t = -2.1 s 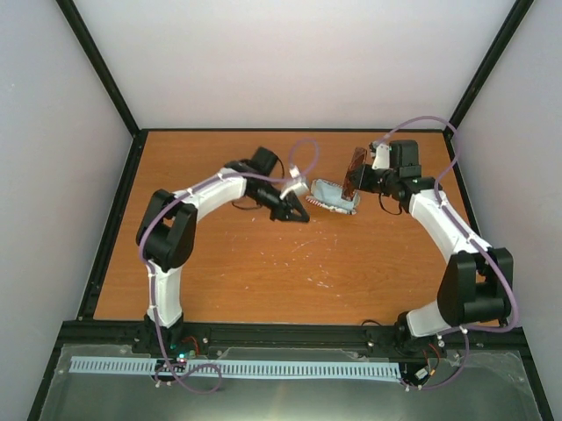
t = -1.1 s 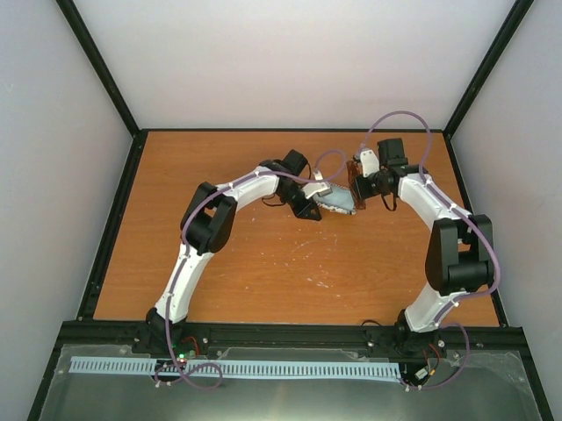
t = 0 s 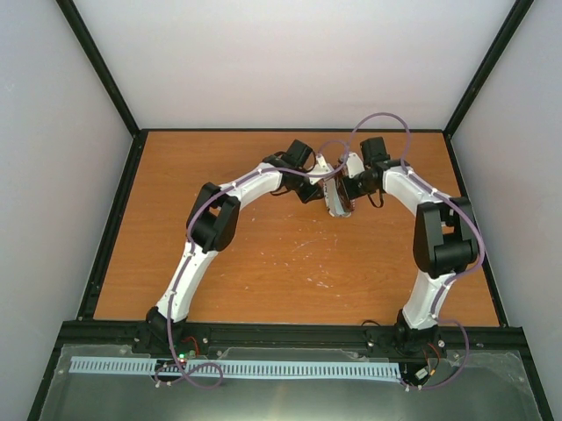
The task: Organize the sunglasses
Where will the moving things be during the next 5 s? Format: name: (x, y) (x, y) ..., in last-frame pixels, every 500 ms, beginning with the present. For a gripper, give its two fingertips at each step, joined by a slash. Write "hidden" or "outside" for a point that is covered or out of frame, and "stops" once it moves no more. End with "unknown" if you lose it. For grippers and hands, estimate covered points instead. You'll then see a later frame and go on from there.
robot's right gripper: (340, 192)/(342, 191) (333, 191)/(334, 191) (340, 196)/(342, 196) (340, 198)/(343, 199) (345, 198)/(352, 199) (349, 186)/(358, 187) (359, 181)/(364, 181) (358, 186)/(359, 186) (354, 207)/(354, 207) (353, 212)/(353, 212) (342, 198)/(343, 198)

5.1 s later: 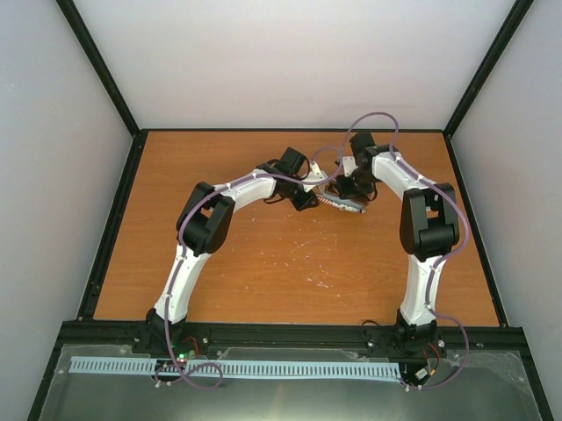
brown sunglasses: (347, 192) (348, 193) (348, 193) (347, 193) (346, 193) (344, 192) (343, 192) (342, 193) (340, 198) (337, 203) (336, 203)
flag-patterned glasses case: (343, 196) (343, 196) (343, 196) (343, 196) (342, 196) (342, 196) (342, 196) (342, 197) (339, 201) (334, 206) (333, 206)
robot's right gripper: (341, 197)/(342, 197) (358, 187)/(359, 187) (375, 197)/(376, 197) (373, 197)/(374, 197) (369, 198)/(369, 198) (366, 201)/(366, 201) (373, 175)/(373, 175) (350, 182)/(350, 182) (344, 193)/(345, 193) (342, 197)/(343, 197) (339, 197)/(339, 197)

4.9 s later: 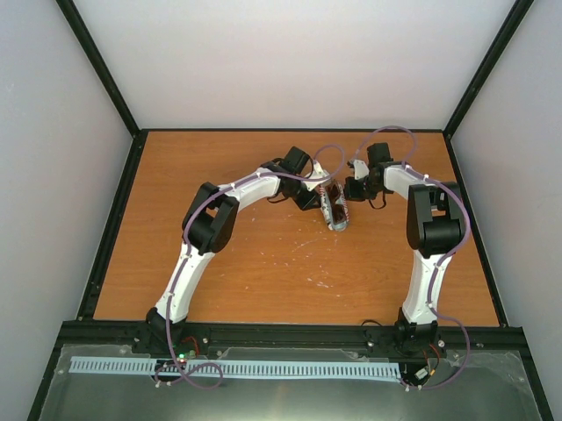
robot's left gripper: (318, 202)/(321, 207) (317, 203)/(321, 208) (314, 204)/(318, 209) (308, 200)/(316, 210) (309, 186)/(318, 197) (294, 178)/(303, 187) (290, 165)/(299, 173) (291, 171)/(301, 178) (290, 179)/(300, 187) (275, 191)/(292, 205) (271, 196)/(288, 211)
robot's right gripper: (340, 197)/(340, 197) (334, 201)/(334, 201) (328, 202)/(328, 202) (326, 209)/(328, 209) (337, 206)/(341, 206) (333, 179)/(335, 179) (317, 197)/(319, 197) (319, 202)/(319, 202) (320, 187)/(324, 187) (358, 210)/(365, 212) (363, 213)/(370, 216)

